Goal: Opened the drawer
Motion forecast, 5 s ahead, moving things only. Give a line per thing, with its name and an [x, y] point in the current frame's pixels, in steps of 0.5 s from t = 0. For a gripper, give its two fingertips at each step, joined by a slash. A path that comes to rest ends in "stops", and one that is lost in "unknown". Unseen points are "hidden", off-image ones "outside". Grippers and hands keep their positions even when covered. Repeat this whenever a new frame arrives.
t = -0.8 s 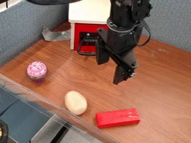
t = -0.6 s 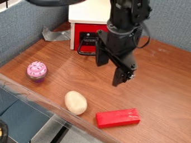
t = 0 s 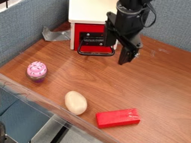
red drawer with black handle: [95, 30] [95, 30] [95, 30] [95, 30] [95, 30] [95, 30] [95, 30] [95, 30] [96, 32] [97, 37] [98, 44]
black robot gripper: [110, 45]/[122, 63] [106, 38]/[118, 51] [94, 37]/[104, 49] [86, 44]/[93, 56] [83, 50]/[88, 62] [84, 49]/[90, 62] [88, 49]/[94, 62] [91, 54]/[94, 60] [93, 57]/[95, 61] [94, 63]/[95, 67] [95, 73]/[96, 77]

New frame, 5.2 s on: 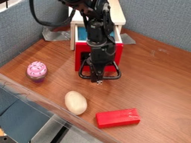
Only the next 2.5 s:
red drawer with black handle: [98, 47] [98, 50] [98, 51] [99, 52] [99, 54] [100, 56]
black robot gripper: [95, 77]/[96, 81] [95, 81]/[96, 85] [95, 83]/[95, 87] [95, 85]/[96, 89] [97, 87]/[97, 92] [97, 89]/[98, 94]

